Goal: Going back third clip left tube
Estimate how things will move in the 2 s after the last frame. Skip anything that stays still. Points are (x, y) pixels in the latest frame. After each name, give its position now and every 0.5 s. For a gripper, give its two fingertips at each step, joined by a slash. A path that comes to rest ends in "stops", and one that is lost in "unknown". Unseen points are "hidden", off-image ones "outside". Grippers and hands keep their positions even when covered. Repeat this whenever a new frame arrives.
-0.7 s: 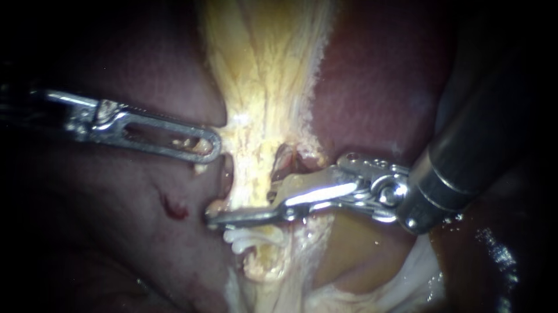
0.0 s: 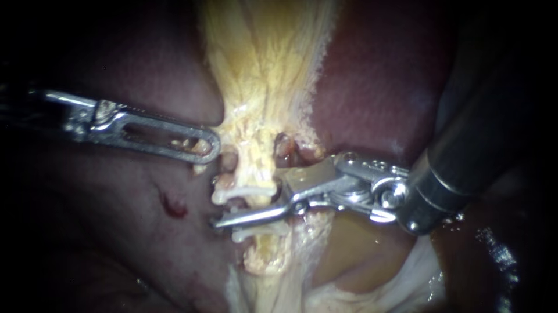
white plastic clip: (244, 193) (259, 177) (249, 189) (251, 189) (256, 188)
yellowish tissue tube: (259, 197) (269, 191) (262, 197) (263, 197) (267, 197)
left gripper: (219, 146)/(216, 150) (219, 146)/(216, 150) (219, 146)/(216, 150) (226, 145)/(223, 149) (237, 144)/(234, 149)
right gripper: (213, 224)/(222, 181) (237, 210)/(243, 157) (303, 207)/(302, 153) (344, 206)/(339, 149) (345, 203)/(341, 146)

